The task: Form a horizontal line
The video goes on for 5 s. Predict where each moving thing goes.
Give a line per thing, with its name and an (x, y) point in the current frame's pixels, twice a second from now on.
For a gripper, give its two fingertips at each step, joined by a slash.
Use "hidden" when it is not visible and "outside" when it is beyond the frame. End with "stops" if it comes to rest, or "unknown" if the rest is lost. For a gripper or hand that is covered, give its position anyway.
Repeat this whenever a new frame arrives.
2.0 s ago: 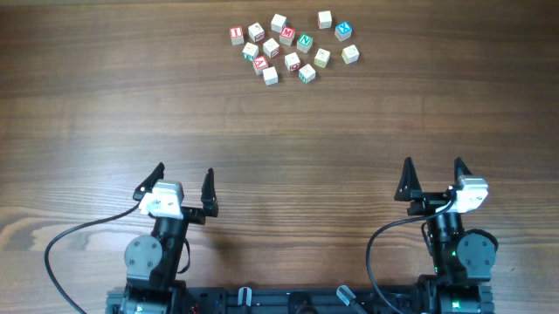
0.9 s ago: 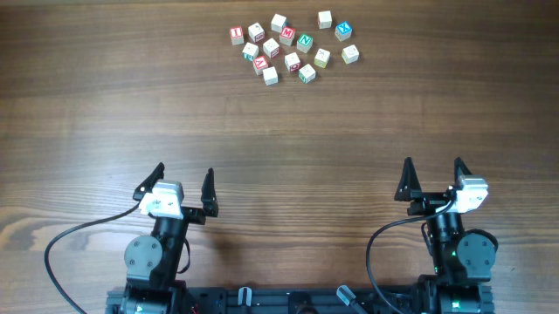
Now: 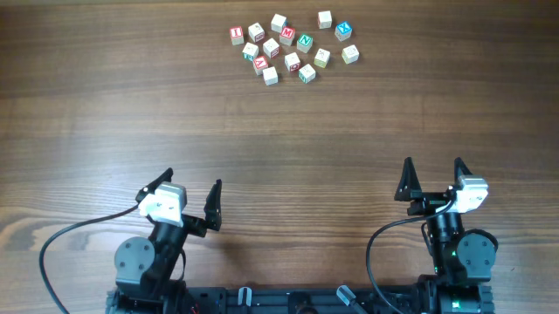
robot's left gripper: (172, 169)/(218, 180) (172, 167)/(218, 178) (184, 150)/(229, 165) (209, 166)/(247, 184) (219, 144)/(254, 154) (215, 90)/(253, 88) (224, 58)/(267, 57) (244, 62)/(274, 54) (253, 72)/(280, 61) (247, 65)/(262, 58) (249, 66)/(260, 62)

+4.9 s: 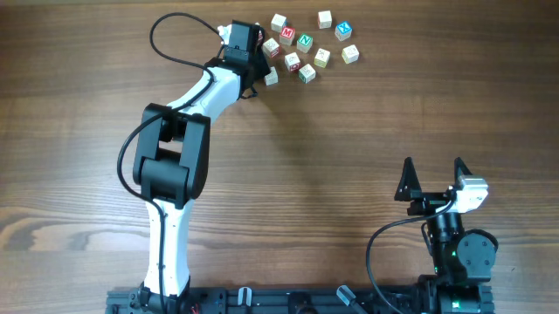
robot's left gripper: (248, 66)/(260, 61) (247, 68)/(258, 65) (243, 72)/(253, 69) (279, 104)/(290, 104) (272, 124)/(283, 123) (271, 124)/(283, 123) (269, 124)/(284, 124) (263, 126)/(289, 126) (267, 88)/(308, 86) (243, 68)/(282, 57) (237, 57)/(274, 44)

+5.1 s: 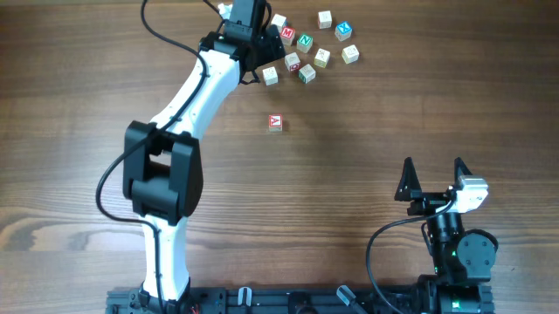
robot's left gripper: (240, 58)/(276, 45) (252, 46)/(286, 34) (266, 55)/(295, 46) (262, 48)/(290, 38) (258, 51)/(281, 43) (259, 46)/(270, 41) (254, 53)/(267, 48) (247, 31)/(268, 24) (250, 47)/(267, 41) stops

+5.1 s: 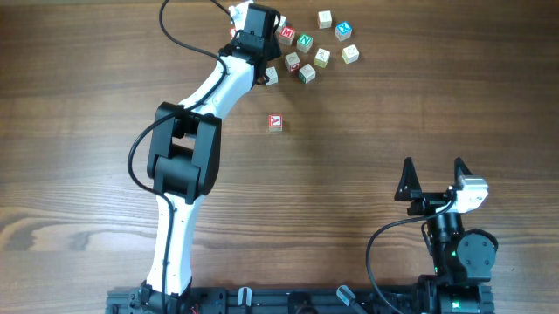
robot's left gripper: (249, 46)/(269, 39) (253, 53)/(270, 47) (257, 51)/(267, 48) (254, 41)/(263, 39) (286, 76)/(296, 75) (291, 104)/(301, 103) (298, 122)/(308, 121) (294, 122)/(303, 121) (292, 118)/(301, 117) stops

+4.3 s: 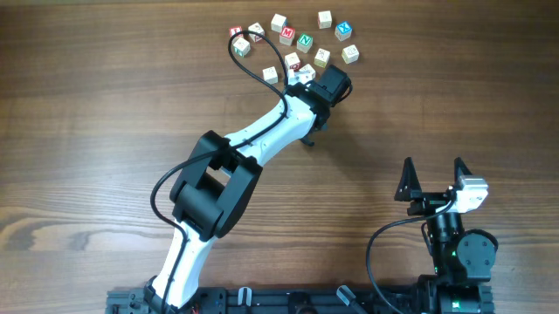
robot's left gripper: (291, 118)/(302, 117) (291, 118)/(302, 117) (290, 118)/(303, 117) (289, 118)/(304, 117) (291, 116)/(306, 114) (297, 97)/(307, 95) (303, 93)/(303, 93) (303, 98)/(303, 98) (300, 106)/(300, 106) (298, 110)/(298, 110) (304, 105)/(304, 105)

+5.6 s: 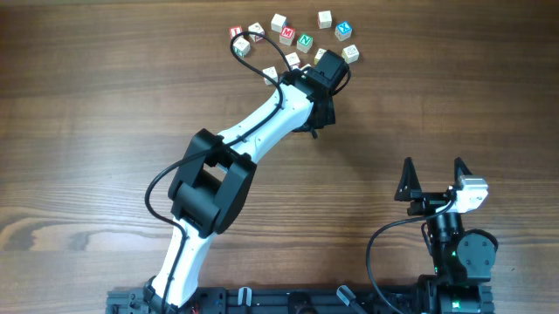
robot's left gripper: (314, 120)/(314, 120) (310, 126)/(310, 126) (308, 124)/(308, 124) (307, 125)/(307, 125) (304, 125)/(304, 125) (301, 124)/(302, 124) (300, 126)/(300, 126) (300, 124)/(300, 124) (300, 123)/(300, 123) (303, 114)/(305, 114) (285, 60)/(296, 58)

